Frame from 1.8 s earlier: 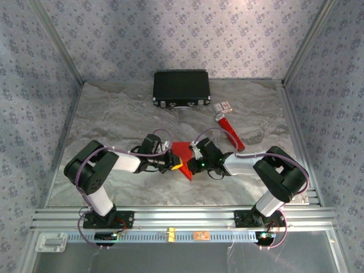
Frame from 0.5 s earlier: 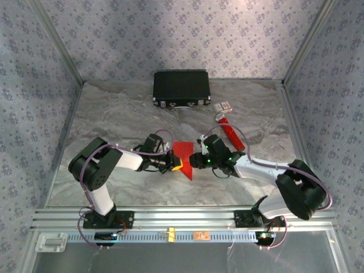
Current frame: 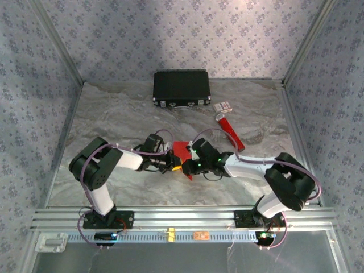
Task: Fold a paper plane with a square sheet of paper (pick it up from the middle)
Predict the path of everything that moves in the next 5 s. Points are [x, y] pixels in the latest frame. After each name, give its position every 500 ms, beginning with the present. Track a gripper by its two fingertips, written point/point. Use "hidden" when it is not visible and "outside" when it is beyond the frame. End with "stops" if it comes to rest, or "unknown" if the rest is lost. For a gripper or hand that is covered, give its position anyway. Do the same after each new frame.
robot's left gripper: [182, 166]/[182, 166] [183, 166]/[183, 166] [183, 166]/[183, 166] [183, 166]/[183, 166] [183, 166]/[183, 166] [183, 166]/[183, 166] [183, 166]/[183, 166] [182, 165]/[182, 165] [185, 166]/[185, 166] [182, 166]/[182, 166] [176, 162]/[176, 162]
robot's right gripper: [183, 169]/[183, 169] [182, 173]/[183, 173] [184, 175]/[185, 175] [185, 176]/[187, 176] [189, 178]/[190, 178] [195, 181]/[196, 181] [185, 169]/[186, 169] [188, 173]/[188, 173] stops

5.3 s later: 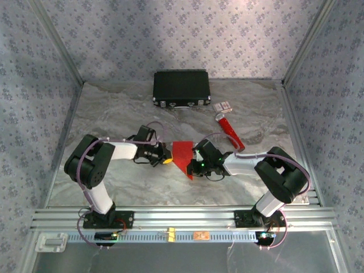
robot's left gripper: [172, 159]/[172, 159] [170, 153]/[170, 153] [179, 161]/[179, 161] [179, 161]/[179, 161] [179, 161]/[179, 161] [179, 161]/[179, 161] [179, 161]/[179, 161] [179, 161]/[179, 161] [177, 162]/[177, 162] [170, 163]/[173, 161] [154, 157]/[158, 153]
robot's right gripper: [188, 173]/[188, 173] [188, 173]/[188, 173] [188, 173]/[189, 173] [182, 166]/[182, 166] [182, 170]/[183, 170] [189, 174]/[189, 174] [189, 177]/[189, 177] [195, 181]/[196, 181] [197, 170]/[205, 171] [195, 160]/[207, 161] [193, 160]/[204, 161]

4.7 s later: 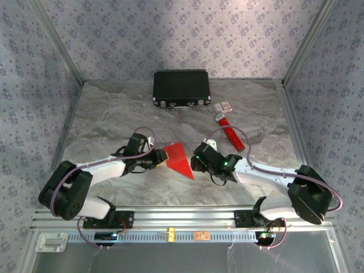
robot's left gripper: [165, 160]/[168, 158] [154, 158]/[159, 154] [157, 163]/[161, 158] [158, 164]/[162, 160] [161, 162]/[166, 156] [166, 159]/[171, 153] [169, 157]/[172, 153] [172, 151]/[173, 149] stops
robot's right gripper: [195, 161]/[207, 162] [189, 160]/[199, 161] [186, 162]/[193, 163] [185, 160]/[187, 160] [186, 159]/[187, 159] [187, 158]/[187, 158] [187, 159]/[188, 159] [184, 161]/[192, 159] [179, 171]/[185, 166] [182, 170]/[186, 167] [183, 172]/[187, 168]

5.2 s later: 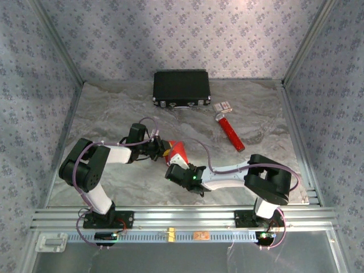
robot's left gripper: [173, 150]/[173, 149] [173, 150]/[173, 149] [173, 150]/[173, 149] [173, 151]/[174, 150] [173, 151]/[173, 150] [173, 151]/[173, 150] [168, 153]/[173, 145] [167, 153]/[172, 146] [167, 152]/[169, 149] [171, 157]/[171, 156] [171, 159]/[171, 159]

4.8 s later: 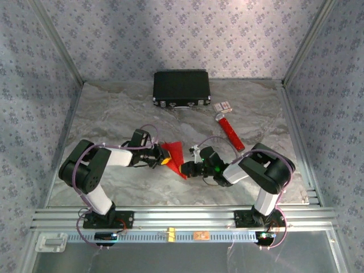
robot's left gripper: [171, 159]/[171, 158] [171, 160]/[171, 159] [171, 160]/[171, 160] [171, 160]/[171, 159] [171, 159]/[172, 159] [171, 156]/[171, 156] [175, 155]/[176, 155] stops

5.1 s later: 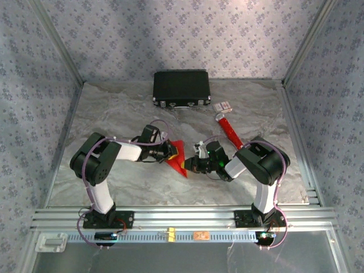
robot's right gripper: [182, 166]/[182, 166] [183, 165]/[184, 165] [183, 167]/[186, 168] [185, 168]/[186, 168] [184, 169]/[186, 169] [183, 171]/[186, 171] [185, 173]/[186, 173] [187, 175]/[187, 176] [186, 177]/[186, 177] [185, 179]/[185, 179] [184, 180]/[184, 180]

